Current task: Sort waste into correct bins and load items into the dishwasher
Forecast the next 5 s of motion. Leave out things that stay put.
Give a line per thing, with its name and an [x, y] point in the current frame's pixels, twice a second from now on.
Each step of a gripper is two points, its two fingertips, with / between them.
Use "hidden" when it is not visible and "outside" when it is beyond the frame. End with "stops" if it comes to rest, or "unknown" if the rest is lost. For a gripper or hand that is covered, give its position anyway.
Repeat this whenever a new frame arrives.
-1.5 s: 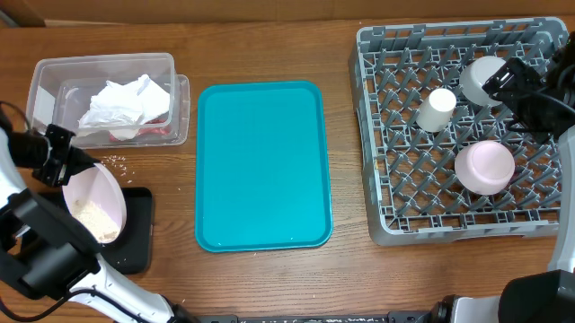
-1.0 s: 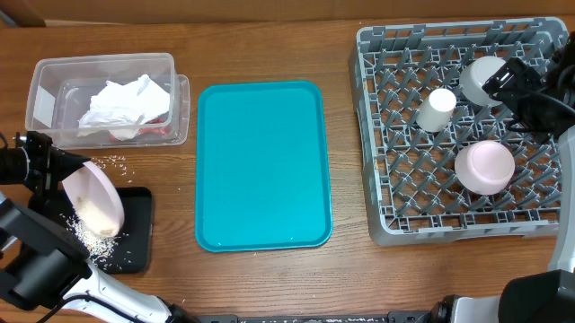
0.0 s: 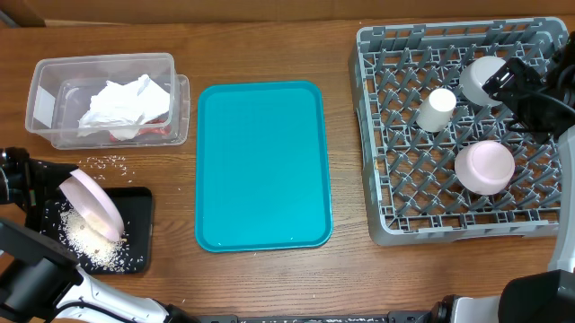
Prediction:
pale pink plate: [91, 205] [85, 195] [80, 185] [99, 202] [90, 200] [75, 214] [134, 196] [193, 179] [244, 165] [258, 169] [254, 177]
left gripper: [78, 167]/[71, 175] [72, 162]/[65, 172] [66, 158]/[59, 169] [77, 177]/[72, 187] [68, 178]/[63, 188] [66, 186]/[59, 196] [133, 175]/[126, 182] [199, 164]/[193, 168] [264, 160]/[259, 161] [291, 171]/[285, 169] [256, 139]/[241, 143]

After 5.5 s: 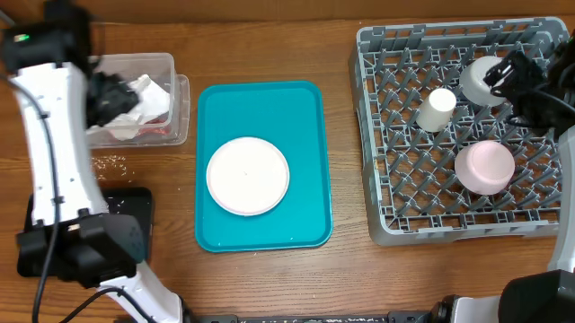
pale pink plate: [248, 176] [249, 176] [249, 177] [247, 178] [246, 179] [245, 180] [244, 180] [244, 180] [245, 178] [260, 160] [313, 115]
left gripper: [110, 115]/[97, 118] [84, 122]/[73, 127] [72, 126]/[61, 131] stops
right gripper: [492, 88]/[509, 104] [351, 115]/[368, 121] [271, 145]/[288, 151] [277, 154]/[290, 159] [274, 160]/[287, 164] [269, 165]/[282, 168] [265, 169]/[279, 171] [272, 171]/[284, 173] [276, 172]/[284, 173] [286, 152]/[293, 154] [333, 107]/[341, 109]

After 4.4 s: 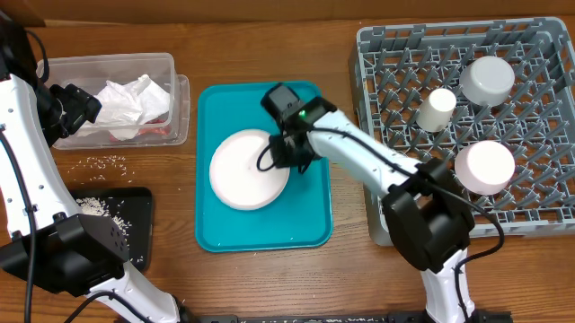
pale pink plate: [249, 170] [302, 124] [356, 78] [398, 43] [393, 50] [387, 57] stops
right gripper: [277, 161]/[284, 163] [324, 116]/[331, 118] [371, 71]/[378, 74] [407, 36]/[415, 40] [400, 47]/[411, 51] [393, 57]/[407, 62] [399, 89]/[425, 88] [398, 150]/[438, 159] [394, 176]/[436, 182] [386, 173]/[429, 181] [384, 173]/[426, 178]

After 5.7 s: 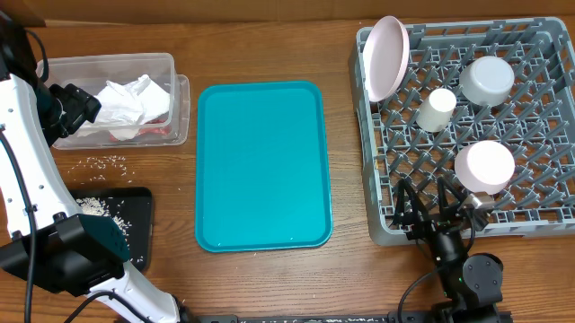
left gripper: [72, 126]/[61, 131] [72, 126]/[61, 131] [72, 126]/[61, 131] [72, 126]/[61, 131] [76, 124]/[61, 134] [135, 118]/[113, 125] [180, 136]/[144, 138] [219, 160]/[167, 158] [223, 185]/[171, 170] [217, 187]/[167, 178] [203, 190]/[152, 189]
right gripper: [402, 179]/[441, 178] [417, 179]/[462, 181] stops

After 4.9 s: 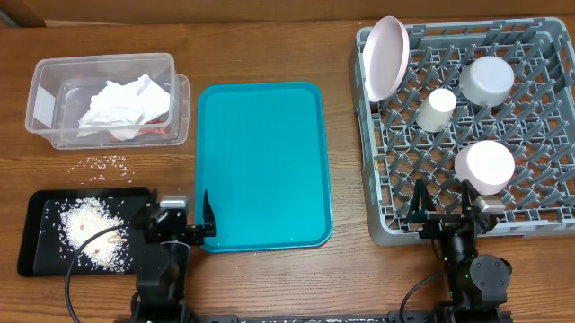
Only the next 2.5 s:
left gripper: [206, 190]/[155, 188] [194, 188]/[140, 191] stops

